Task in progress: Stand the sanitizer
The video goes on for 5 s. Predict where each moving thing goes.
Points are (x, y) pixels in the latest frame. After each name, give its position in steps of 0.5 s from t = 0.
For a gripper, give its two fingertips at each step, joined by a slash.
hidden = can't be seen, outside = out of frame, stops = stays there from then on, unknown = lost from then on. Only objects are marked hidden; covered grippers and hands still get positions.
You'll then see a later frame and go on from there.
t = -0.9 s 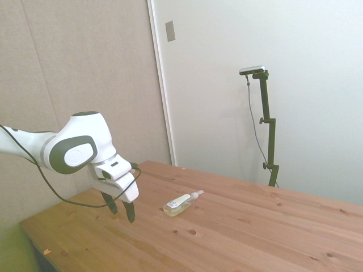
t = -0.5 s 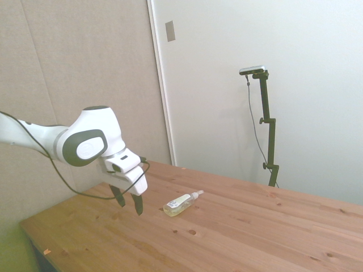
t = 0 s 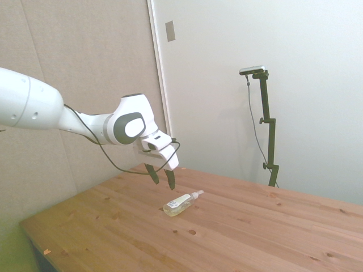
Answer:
clear sanitizer pump bottle: (181, 204) (181, 204) (181, 204) (181, 204) (181, 204) (181, 203) (185, 196) (187, 187) (190, 181) stops
gripper: (173, 187)/(159, 182) (198, 187)/(185, 181) (203, 193)/(191, 186) (205, 197)/(193, 191) (207, 198)/(196, 192) (203, 197)/(199, 194) (205, 189)/(204, 189) (201, 171)/(201, 170) (198, 161)/(198, 160) (191, 160)/(191, 160) (191, 162)/(191, 162)

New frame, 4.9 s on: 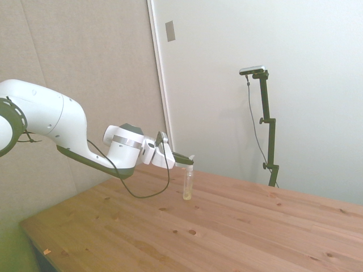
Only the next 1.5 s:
gripper: (191, 162)/(191, 162) (186, 164)/(185, 162) (180, 169)/(176, 162) (168, 185)/(160, 178)

